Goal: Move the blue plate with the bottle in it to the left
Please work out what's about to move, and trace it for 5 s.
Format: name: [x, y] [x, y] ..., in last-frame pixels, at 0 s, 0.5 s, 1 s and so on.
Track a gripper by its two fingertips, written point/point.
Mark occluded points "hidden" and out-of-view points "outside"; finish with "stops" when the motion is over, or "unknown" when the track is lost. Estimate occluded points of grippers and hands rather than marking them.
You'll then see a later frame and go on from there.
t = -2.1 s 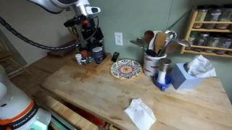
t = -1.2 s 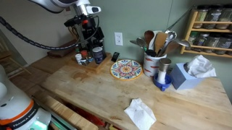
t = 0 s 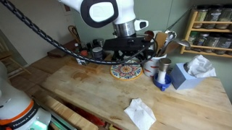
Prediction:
gripper: [141, 66]/[125, 66] [149, 81]/[132, 78] [149, 80]/[133, 77] [149, 77]/[133, 74] [158, 81]/[142, 78] [164, 83]/[149, 80] [172, 85]/[156, 83] [172, 87]/[157, 85] [172, 88]/[158, 86] [168, 89]/[162, 88] [166, 89]/[163, 89]

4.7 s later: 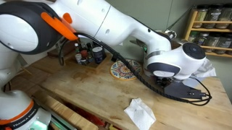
blue dish with handle: [162, 82] [162, 82] [162, 82] [162, 81] [154, 81] [141, 82] [127, 79] [116, 79] [105, 79] [93, 78] [84, 76]
salt grinder bottle with metal top: hidden hidden hidden hidden [153, 69] [140, 70] [125, 68] [113, 68] [101, 68] [89, 66] [80, 65]
gripper: [166, 89]/[163, 88] [166, 89]/[163, 89] [166, 89]/[163, 89] [167, 88]/[164, 88] [161, 89]/[158, 90] [150, 89]/[147, 90] [136, 85]/[133, 86] [125, 83]/[122, 84] [113, 83]/[110, 85] [100, 81]/[98, 82] [91, 79]/[88, 80]

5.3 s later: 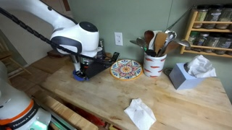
blue dish with handle: [80, 75] [80, 75] [79, 74] [77, 72] [72, 70] [67, 70] [66, 71] [68, 72] stops
salt grinder bottle with metal top: [76, 64] [76, 64] [75, 63] [73, 61] [68, 60] [64, 61] [63, 63] stops
gripper: [88, 77]/[86, 79] [88, 77]/[85, 79] [88, 77]/[86, 78] [86, 74]/[83, 75] [79, 70]/[77, 72] [72, 70]/[71, 71] [75, 71]/[74, 73] [75, 71]/[74, 73] [78, 69]/[73, 75] [80, 69]/[74, 77] [95, 72]/[88, 79]

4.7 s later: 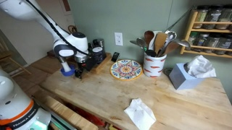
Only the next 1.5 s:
gripper: [86, 71]/[80, 78] [96, 73]/[88, 80] [89, 60]/[76, 65] [78, 38]/[62, 41]

